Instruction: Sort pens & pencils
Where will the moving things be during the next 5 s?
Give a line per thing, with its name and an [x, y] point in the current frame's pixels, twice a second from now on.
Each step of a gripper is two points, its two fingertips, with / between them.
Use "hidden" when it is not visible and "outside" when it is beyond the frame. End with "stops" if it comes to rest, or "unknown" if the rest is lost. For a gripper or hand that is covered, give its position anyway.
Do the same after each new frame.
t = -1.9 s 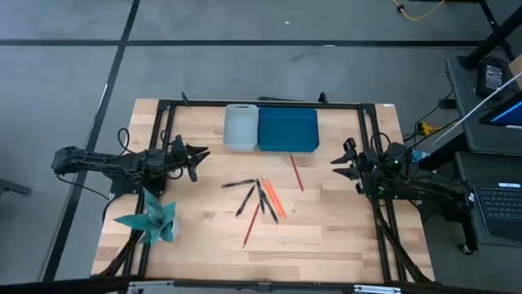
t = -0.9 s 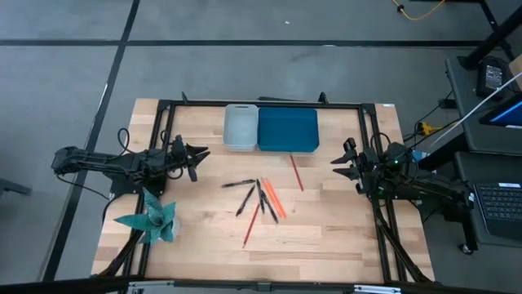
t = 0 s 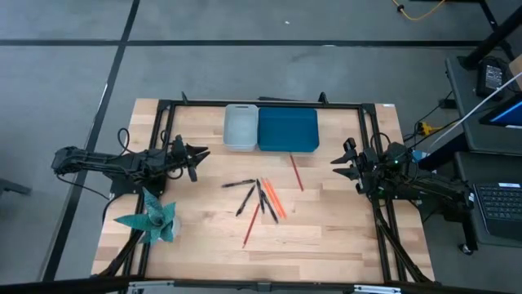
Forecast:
robot's left gripper: [209, 149]/[210, 153] [209, 149]/[210, 153] [209, 149]/[210, 152] [210, 149]/[211, 153] [217, 157]/[217, 161] [242, 150]/[242, 155] [245, 150]/[245, 155] stops
robot's right gripper: [333, 169]/[331, 163] [333, 169]/[331, 162] [333, 169]/[331, 163] [331, 170]/[329, 164] [325, 167]/[324, 161] [320, 165]/[319, 158] [301, 166]/[300, 159] [285, 157]/[288, 151] [293, 157]/[298, 153] [295, 169]/[300, 165] [295, 172]/[303, 167]

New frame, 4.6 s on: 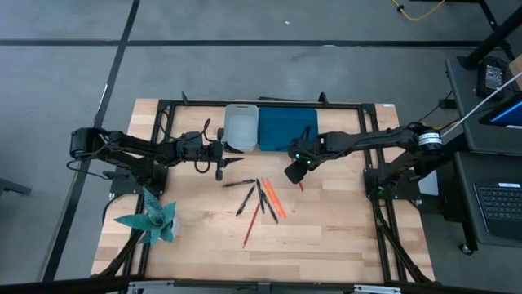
robot's right gripper: [295, 171]/[300, 167] [295, 173]/[303, 167] [293, 178]/[301, 172] [292, 177]/[300, 172] [292, 176]/[300, 171] [293, 175]/[300, 171] [293, 175]/[300, 170] [294, 174]/[299, 171] [295, 174]/[297, 173] [295, 175]/[296, 175] [285, 173]/[286, 172]

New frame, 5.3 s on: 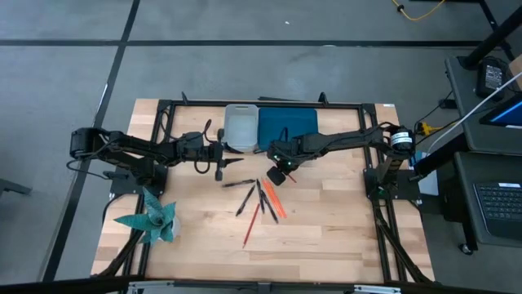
red pencil: [281, 167] [278, 164] [277, 159] [281, 145] [283, 135] [286, 128] [287, 149] [290, 234] [284, 255] [281, 259] [281, 259]
robot's right gripper: [280, 169]/[281, 168] [277, 168]/[278, 167] [275, 160]/[276, 159] [280, 146]/[281, 145] [284, 135]/[284, 134] [288, 131]/[289, 130] [292, 131]/[292, 131] [288, 143]/[288, 142] [292, 172]/[292, 171] [284, 197]/[285, 196] [285, 212]/[286, 211]

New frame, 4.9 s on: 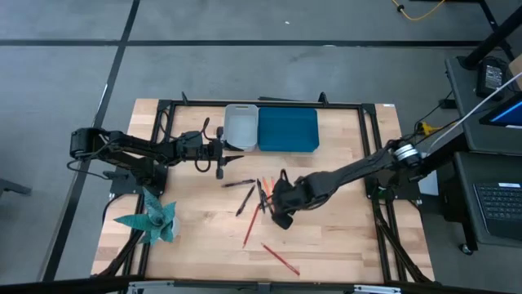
robot's left gripper: [244, 151]/[244, 156] [244, 152]/[244, 156] [244, 170]/[244, 174] [243, 183]/[242, 187] stops
robot's right gripper: [284, 207]/[285, 206] [284, 229]/[286, 227] [280, 250]/[280, 250] [274, 266]/[274, 265] [278, 274]/[278, 273] [280, 259]/[280, 258] [283, 239]/[283, 238] [290, 223]/[290, 223] [280, 231]/[280, 230] [284, 232]/[287, 223] [288, 234]/[289, 224]

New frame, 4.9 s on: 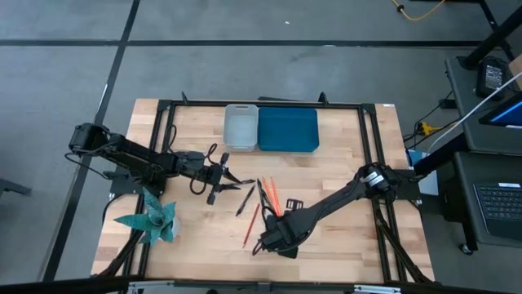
robot's right gripper: [289, 233]/[290, 223] [289, 233]/[290, 223] [286, 229]/[287, 219] [290, 229]/[290, 220] [289, 229]/[289, 224] [289, 228]/[289, 225] [288, 227]/[288, 225] [281, 226]/[281, 224] [282, 217]/[282, 215] [278, 203]/[279, 201] [278, 189]/[279, 187]

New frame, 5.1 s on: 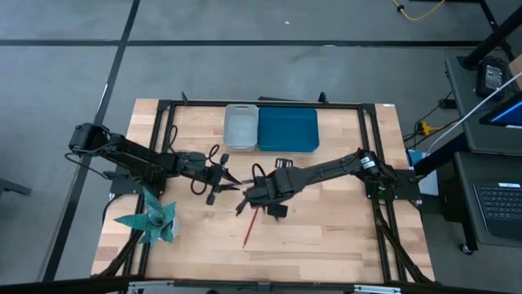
red pencil: hidden hidden [286, 147] [288, 135] hidden hidden [290, 118] stops
robot's right gripper: [279, 186]/[279, 184] [282, 166]/[282, 165] [285, 142]/[285, 141] [281, 136]/[281, 135] [283, 140]/[284, 139] [278, 149]/[278, 148] [283, 164]/[284, 163] [287, 175]/[287, 174] [274, 192]/[275, 191] [278, 196]/[279, 195] [266, 200]/[267, 200]

